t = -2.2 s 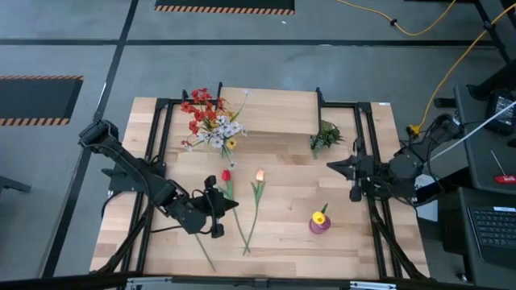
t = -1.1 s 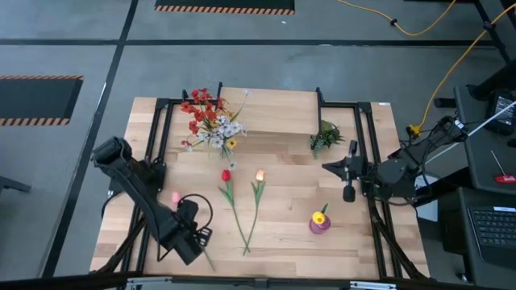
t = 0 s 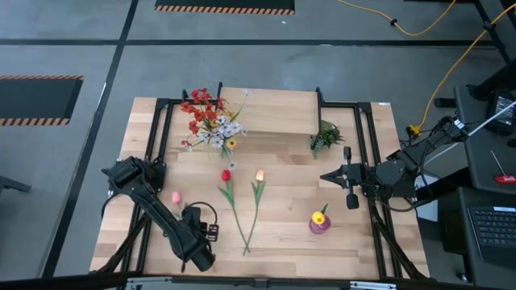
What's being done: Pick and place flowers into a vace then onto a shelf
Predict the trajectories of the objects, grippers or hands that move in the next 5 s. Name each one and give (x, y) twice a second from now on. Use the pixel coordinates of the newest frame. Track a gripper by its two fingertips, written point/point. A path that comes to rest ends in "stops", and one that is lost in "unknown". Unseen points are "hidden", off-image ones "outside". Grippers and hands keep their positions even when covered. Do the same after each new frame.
pink tulip: (192, 228) (192, 228) (192, 228) (192, 228) (192, 228) (193, 225) (194, 225) (194, 225) (194, 225) (196, 225) (209, 223)
robot's left gripper: (190, 224)/(198, 225) (188, 226)/(194, 227) (188, 229)/(195, 230) (187, 230)/(195, 231) (190, 231)/(194, 232) (193, 232)/(194, 232) (191, 231)/(195, 231) (196, 227)/(200, 228) (196, 227)/(201, 228) (201, 227)/(201, 227) (211, 224)/(211, 224)

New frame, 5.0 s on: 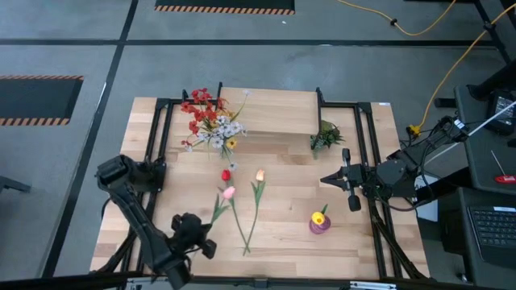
pink tulip: (209, 223) (225, 225) (242, 226) (256, 223) (264, 205) (271, 187) (279, 178) (285, 175) (288, 174) (292, 174) (299, 173)
robot's left gripper: (211, 224)/(211, 224) (217, 215)/(217, 215) (237, 226)/(237, 226) (259, 222)/(259, 222) (267, 205)/(267, 205) (274, 185)/(274, 185) (275, 175)/(275, 175) (286, 173)/(286, 173) (288, 172)/(288, 173) (289, 170)/(289, 170) (288, 174)/(288, 176)
robot's right gripper: (321, 182)/(321, 181) (321, 181)/(321, 180) (323, 188)/(323, 188) (324, 189)/(324, 188) (318, 184)/(318, 184) (310, 190)/(308, 184) (291, 183)/(290, 176) (285, 179)/(284, 172) (286, 181)/(285, 174) stops

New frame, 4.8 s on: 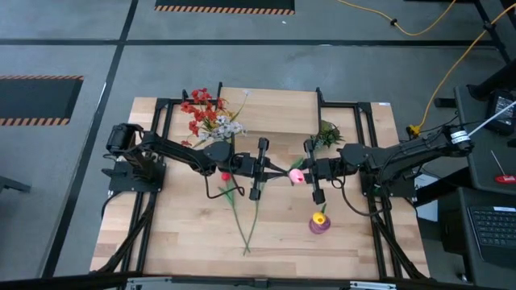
pink tulip: (293, 174) (306, 171) (319, 167) (329, 172) (335, 190) (337, 206) (331, 208) (325, 209) (324, 211) stops
robot's left gripper: (289, 172)/(289, 172) (287, 174)/(286, 181) (280, 185)/(279, 191) (277, 185)/(276, 187) (276, 185)/(276, 187) (276, 185)/(277, 187) (277, 185)/(277, 187) (277, 186)/(277, 187) (277, 186)/(277, 187) (274, 193)/(274, 194) (272, 200)/(271, 201)
robot's right gripper: (285, 177)/(285, 176) (293, 174)/(293, 174) (316, 166)/(316, 166) (329, 179)/(329, 179) (334, 198)/(334, 198) (336, 212)/(336, 212) (329, 213)/(329, 213) (326, 214)/(326, 214) (324, 218)/(324, 215) (325, 221)/(323, 212) (334, 217)/(330, 208)

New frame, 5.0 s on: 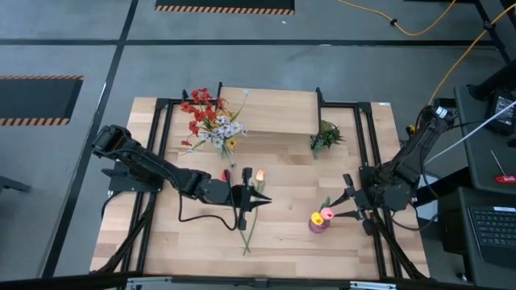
robot's left gripper: (272, 200)/(271, 201) (266, 195)/(266, 197) (257, 200)/(257, 201) (252, 205)/(252, 205) (251, 203)/(251, 203) (257, 199)/(258, 200) (254, 203)/(259, 207) (257, 209)/(263, 213) (253, 211)/(259, 215) (250, 216)/(253, 218) (251, 217)/(251, 217)
robot's right gripper: (334, 217)/(330, 208) (331, 198)/(330, 196) (323, 189)/(323, 189) (321, 183)/(321, 182) stops

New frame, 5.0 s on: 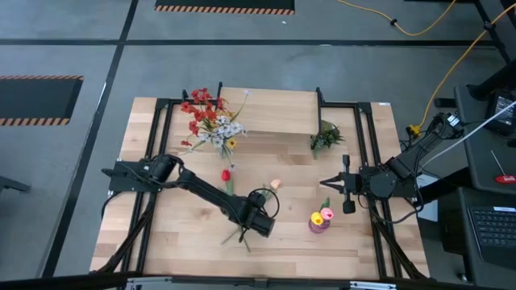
peach tulip: (255, 209) (252, 202) (255, 199) (259, 195) (265, 188) (272, 181) (276, 170) (280, 162) (293, 161) (305, 163) (307, 164)
robot's left gripper: (251, 217)/(251, 217) (249, 209)/(249, 209) (249, 203)/(249, 203) (247, 201)/(247, 201) (259, 195)/(259, 195) (270, 181)/(270, 182) (274, 173)/(274, 173) (276, 164)/(276, 164) (292, 161)/(292, 161) (302, 166)/(302, 166) (304, 165)/(304, 165)
robot's right gripper: (321, 184)/(321, 184) (321, 186)/(321, 185) (321, 186)/(321, 185) (321, 185)/(321, 185) (320, 185)/(320, 185) (319, 183)/(319, 183) (317, 181)/(317, 181) (313, 176)/(313, 170) (309, 170)/(309, 164) stops

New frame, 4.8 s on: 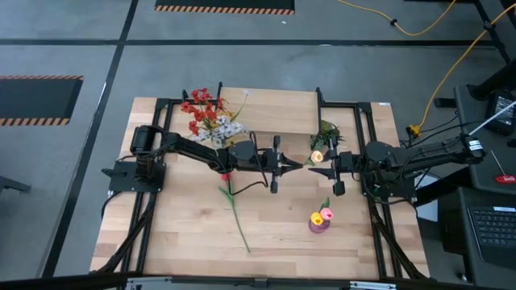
peach tulip: (306, 164) (309, 164) (310, 164) (310, 164) (310, 164) (311, 164) (314, 162) (331, 164) (343, 177) (348, 193) (352, 207)
robot's left gripper: (303, 166)/(303, 166) (304, 166)/(304, 166) (307, 165)/(307, 165) (306, 166)/(306, 166) (307, 168)/(307, 170) (302, 177)/(302, 184) (286, 206)/(285, 210) (276, 222)/(276, 222) (272, 220)/(272, 220) stops
robot's right gripper: (309, 169)/(308, 163) (309, 168)/(309, 162) (306, 169)/(305, 163) (304, 168)/(304, 164) (304, 166)/(304, 166) (304, 167)/(304, 166) (309, 165)/(309, 165) (328, 168)/(328, 168) (338, 183)/(338, 183) (341, 199)/(341, 199) (346, 212)/(346, 212)

